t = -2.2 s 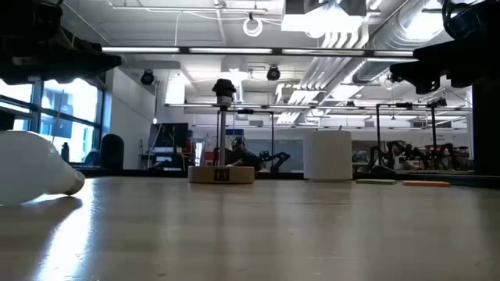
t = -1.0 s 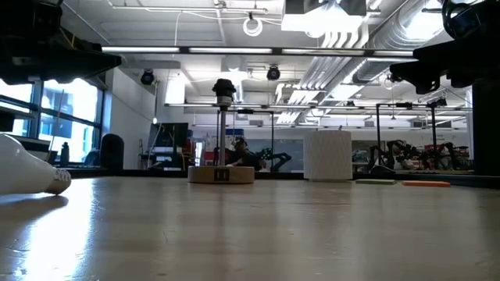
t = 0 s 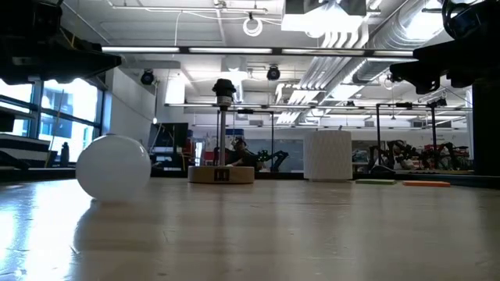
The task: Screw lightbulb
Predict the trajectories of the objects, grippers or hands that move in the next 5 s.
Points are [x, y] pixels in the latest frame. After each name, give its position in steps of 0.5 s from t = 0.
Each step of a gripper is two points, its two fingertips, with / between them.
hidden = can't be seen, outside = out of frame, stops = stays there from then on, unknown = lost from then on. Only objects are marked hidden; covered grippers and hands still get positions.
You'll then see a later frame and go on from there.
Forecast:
white light bulb: [113, 168] [134, 169] [156, 169] [178, 169] [179, 169] [172, 169] [162, 169] [162, 169] [164, 169] [177, 167] [191, 165]
robot's left gripper: [120, 62]/[115, 63] [121, 52]/[116, 51] outside [144, 60]/[139, 49] [97, 162]/[85, 150] [112, 165]/[104, 159] [128, 189]/[104, 192] [145, 193]/[108, 201] [147, 186]/[122, 185] [145, 184]/[134, 182] [156, 167]/[148, 165]

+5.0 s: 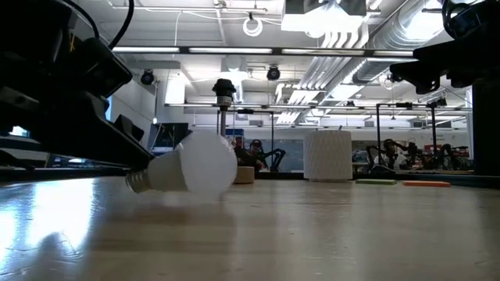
white light bulb: [191, 165] [190, 169] [181, 171] [162, 172] [177, 173] [208, 173] [220, 170] [233, 154] [251, 119] [253, 105] [217, 101]
robot's left gripper: [156, 167]/[148, 165] [154, 174]/[144, 173] [138, 177]/[96, 168] [145, 192]/[90, 201] [181, 170]/[123, 179] [218, 216]/[163, 236] [210, 223]/[179, 234] [235, 191]/[223, 193] [255, 149]/[253, 148] [253, 138]/[252, 139] [212, 117]/[212, 114]

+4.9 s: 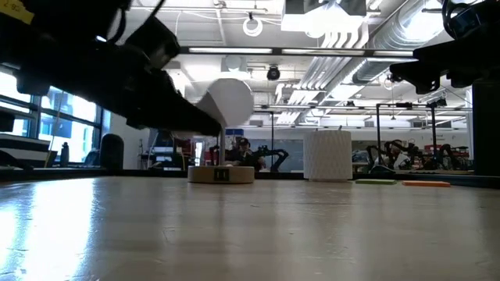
white light bulb: [220, 108] [202, 76] [200, 62] [200, 60] [203, 62] [209, 67] [214, 67] [213, 67] [210, 74] [201, 62] [198, 60]
robot's left gripper: [218, 130]/[218, 128] [204, 97]/[203, 89] [207, 85]/[207, 76] [207, 85]/[207, 76] [211, 83]/[210, 75] [218, 91]/[219, 85] [219, 95]/[220, 90] [221, 84]/[221, 79] [217, 97]/[215, 93] [209, 90]/[203, 83] [207, 88]/[202, 79]
robot's right gripper: [411, 56]/[389, 69] [411, 56]/[389, 69] [411, 56]/[389, 69] [411, 56]/[389, 69] [400, 13]/[386, 45] [356, 49]/[351, 78] [294, 44]/[301, 67] [227, 18]/[236, 46] outside/[181, 0] [232, 6]/[220, 22] [200, 33]/[204, 34]

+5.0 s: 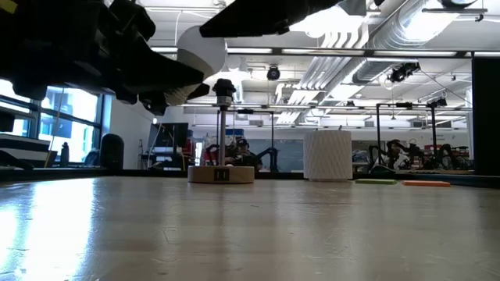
white light bulb: [198, 60] [199, 54] [199, 61] [201, 65] [217, 84] [258, 113] [294, 59] [291, 75] [279, 44] [275, 24] [276, 11]
robot's left gripper: [207, 88]/[202, 79] [211, 83]/[204, 73] [210, 88]/[203, 79] [207, 92]/[198, 75] [196, 126]/[184, 113] [179, 160]/[176, 159] [213, 144]/[219, 145] [217, 129]/[222, 132] [223, 125]/[226, 126] [231, 123]/[231, 123] [227, 129]/[227, 129]
robot's right gripper: [200, 33]/[204, 34] [197, 27]/[193, 39] [193, 44]/[190, 53] [192, 43]/[195, 56] [209, 51]/[216, 63] [250, 116]/[259, 121] [286, 51]/[291, 54] [281, 64]/[293, 69] [263, 11]/[277, 25] outside/[279, 2] outside

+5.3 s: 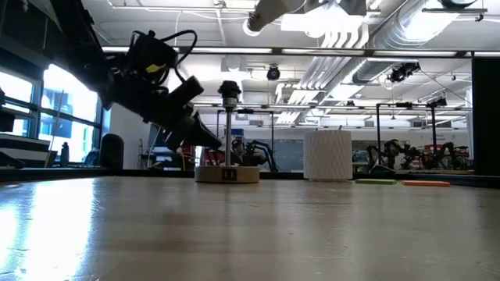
white light bulb: [277, 3] [277, 4] [277, 4] [277, 13] [276, 22] [276, 30] [272, 42] [268, 44] [265, 49] [263, 57] [262, 54]
lamp with round wooden base and black socket: [227, 147] [227, 147] [229, 146] [228, 143] [228, 139] [227, 136] [227, 136] [226, 136] [223, 137] stops
robot's left gripper: [218, 144]/[219, 147] [221, 119]/[226, 119] [234, 98]/[238, 95] [247, 86]/[248, 87] [253, 85]/[254, 94] [248, 88]/[250, 97] [248, 88]/[250, 97] [247, 89]/[250, 97] [247, 90]/[249, 99] [243, 90]/[246, 100] [247, 88]/[247, 100]
robot's right gripper: outside outside outside outside outside [263, 21]/[278, 20] [259, 37]/[273, 34] [261, 43]/[265, 30] [254, 46]/[261, 37] [245, 56]/[266, 57] [240, 42]/[268, 57]

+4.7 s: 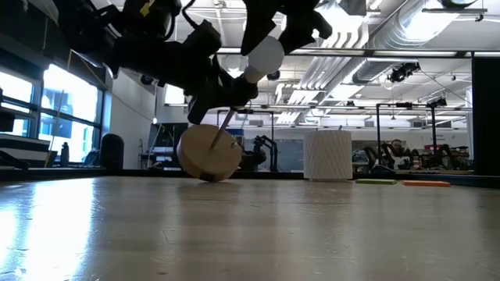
white light bulb: [262, 60] [261, 50] [263, 46] [264, 41] [264, 30] [263, 19] [263, 12] [262, 10] [258, 54] [271, 132] [312, 160]
lamp with round wooden base and black socket: [218, 137] [222, 137] [223, 136] [223, 136] [229, 135] [234, 134] [237, 134] [238, 134] [240, 135] [237, 136] [230, 139]
robot's left gripper: [245, 89]/[246, 100] [247, 88]/[247, 100] [248, 84]/[250, 95] [248, 81]/[251, 91] [248, 77]/[251, 87] [248, 74]/[253, 81] [254, 69]/[258, 73] [255, 72]/[258, 74] [255, 74]/[259, 76] [242, 96]/[245, 97] [214, 93]/[217, 92]
robot's right gripper: [242, 54]/[267, 60] [240, 42]/[268, 57] [243, 38]/[269, 49] [244, 33]/[272, 49] [248, 24]/[276, 45] [243, 21]/[271, 42] [236, 17]/[263, 37] [234, 8]/[260, 28] outside/[256, 12] outside [315, 56]/[330, 82]

